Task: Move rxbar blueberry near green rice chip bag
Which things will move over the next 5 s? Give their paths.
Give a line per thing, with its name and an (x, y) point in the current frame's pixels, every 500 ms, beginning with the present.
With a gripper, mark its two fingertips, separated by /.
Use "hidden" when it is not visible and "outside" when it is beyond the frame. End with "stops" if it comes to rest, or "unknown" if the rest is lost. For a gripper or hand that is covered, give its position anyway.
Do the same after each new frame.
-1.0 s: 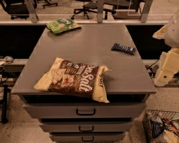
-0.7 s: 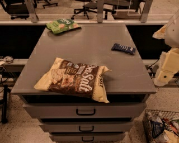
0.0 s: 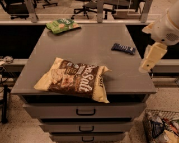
dark blue blueberry RXBAR: (124, 49) (124, 49) (124, 49) (124, 49) (124, 49) (124, 49) (124, 48) (126, 44) (128, 37) (118, 37) (104, 35)
robot gripper: (142, 71)/(143, 30) (133, 60)/(139, 28) (125, 54)/(133, 30) (121, 54)/(130, 34) (119, 55)/(128, 38) (119, 51)/(124, 42) (119, 49)/(122, 43) (121, 46)/(124, 39) (124, 39)/(126, 32) (114, 38)/(117, 32) (100, 36)/(104, 30)

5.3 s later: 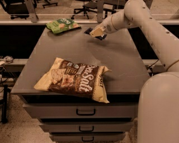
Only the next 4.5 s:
dark blue blueberry RXBAR: (95, 34) (88, 32) (80, 30) (77, 31) (76, 32) (75, 33) stops
robot gripper: (91, 34)/(95, 29) (83, 33)/(87, 28) (75, 30)/(79, 26) (72, 31)/(76, 26) (70, 32)/(74, 27) (68, 34)/(74, 27) (66, 37)/(76, 25) (72, 35)/(82, 22) (87, 29)/(96, 17) (100, 24)/(108, 12)

